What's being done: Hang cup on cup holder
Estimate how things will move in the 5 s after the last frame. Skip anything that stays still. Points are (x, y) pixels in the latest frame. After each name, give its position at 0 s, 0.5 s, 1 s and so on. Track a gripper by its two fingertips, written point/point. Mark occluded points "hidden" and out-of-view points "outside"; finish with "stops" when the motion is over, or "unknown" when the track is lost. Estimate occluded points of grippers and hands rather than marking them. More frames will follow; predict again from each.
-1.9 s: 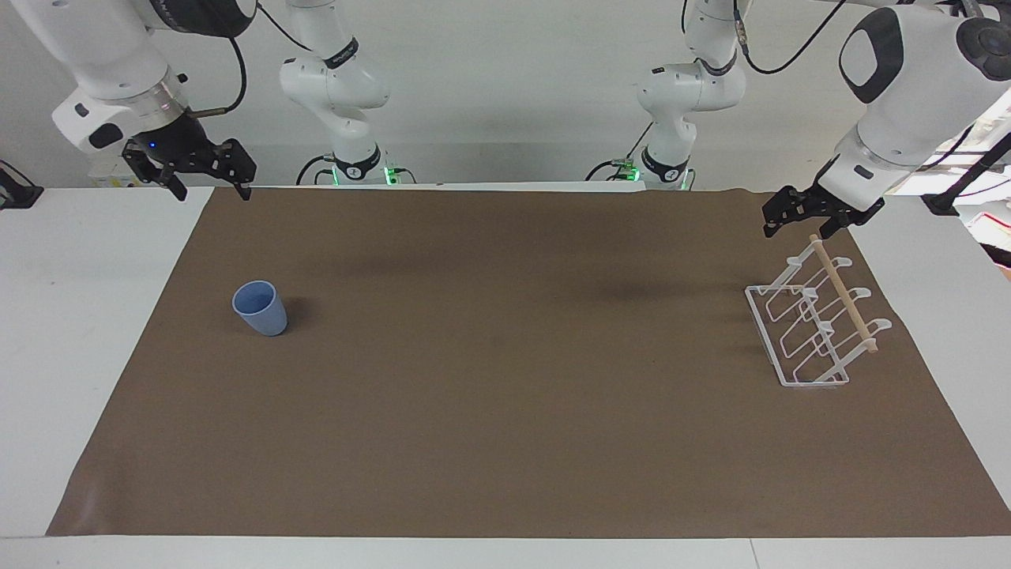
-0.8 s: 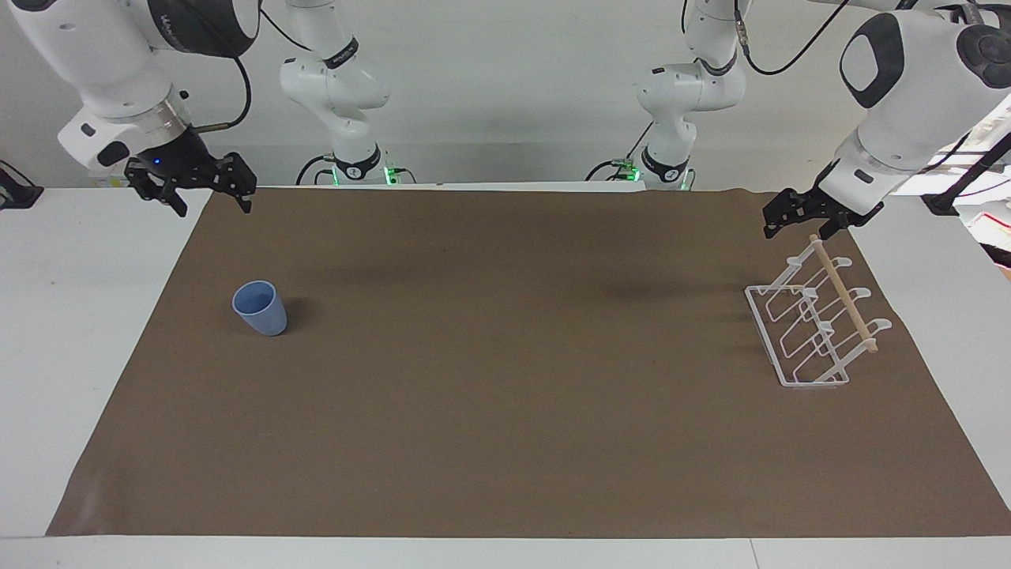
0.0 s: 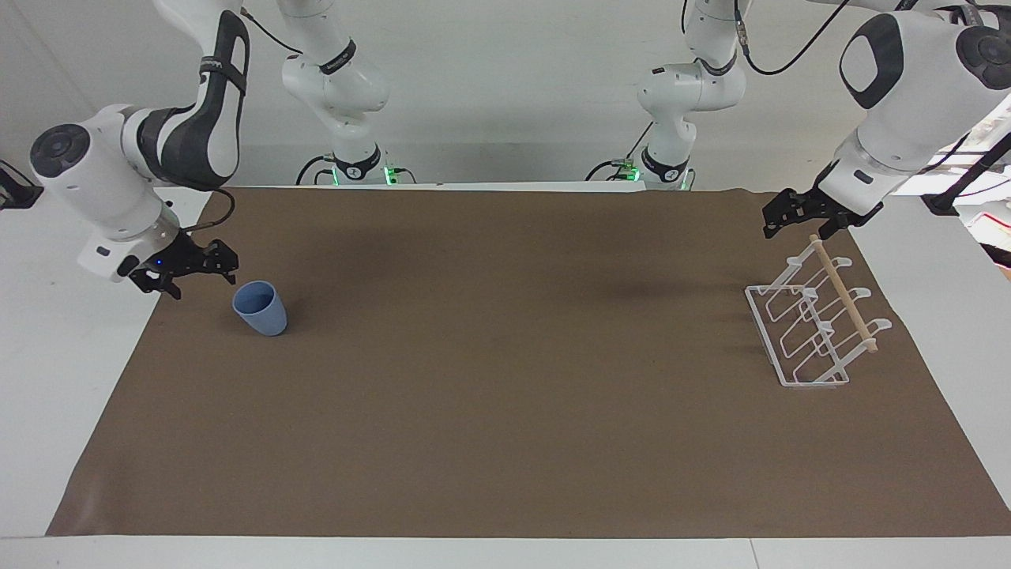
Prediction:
blue plastic cup: (261, 308) (261, 308) (261, 308) (267, 301) (345, 261) (453, 235) (529, 224) (573, 216) (583, 213) (584, 212) (604, 217)
robot's left gripper: (770, 232)/(822, 232) (770, 232)/(822, 232) (769, 232)/(821, 232) (765, 232)/(816, 230) (735, 236)/(777, 226) (677, 234)/(694, 202) (663, 243)/(652, 198) (629, 242)/(618, 196) (587, 242)/(581, 198) (580, 241)/(576, 205) (608, 248)/(604, 213)
robot's right gripper: (182, 295)/(232, 281) (209, 305)/(255, 292) (231, 313)/(262, 305) (248, 311)/(250, 310) (320, 275)/(322, 274) (435, 244)/(437, 243) (531, 230)/(533, 230) (557, 219)/(559, 218) (566, 220)/(568, 219) (562, 223)/(573, 219) (484, 247)/(520, 236)

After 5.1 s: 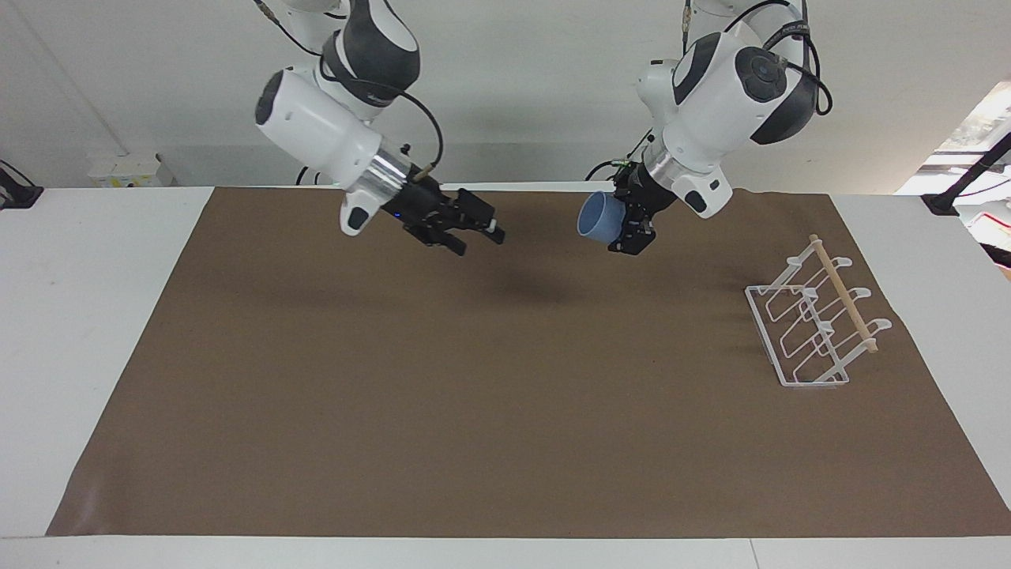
blue plastic cup: (607, 218) (667, 234) (758, 259) (821, 294) (839, 290) (836, 293) (839, 300) (834, 309) (816, 326) (803, 339) (802, 341)
robot's left gripper: (614, 249)/(611, 215) (666, 258)/(668, 225) (764, 284)/(767, 246) (846, 317)/(842, 274) (871, 310)/(858, 270) (854, 312)/(841, 275) (862, 318)/(848, 281) (863, 327)/(850, 290) (844, 348)/(833, 306) (855, 345)/(839, 301) (882, 319)/(861, 272)
robot's right gripper: (464, 250)/(499, 240) (289, 228)/(338, 227) (191, 180)/(253, 187) (195, 184)/(258, 185) (195, 183)/(258, 185) (196, 182)/(259, 184) (192, 184)/(254, 183) (190, 184)/(252, 183) (197, 185)/(258, 183) stops

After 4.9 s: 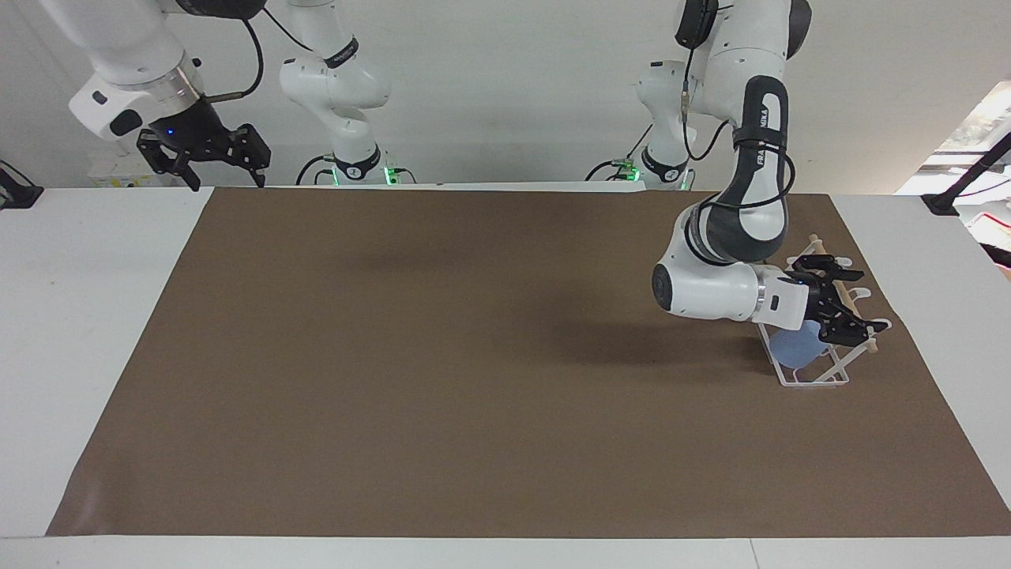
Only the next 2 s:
robot's left gripper: (885, 323)/(863, 276) (900, 281)/(886, 230) (826, 291)/(842, 247) (778, 259)/(817, 236) (762, 221)/(815, 220)

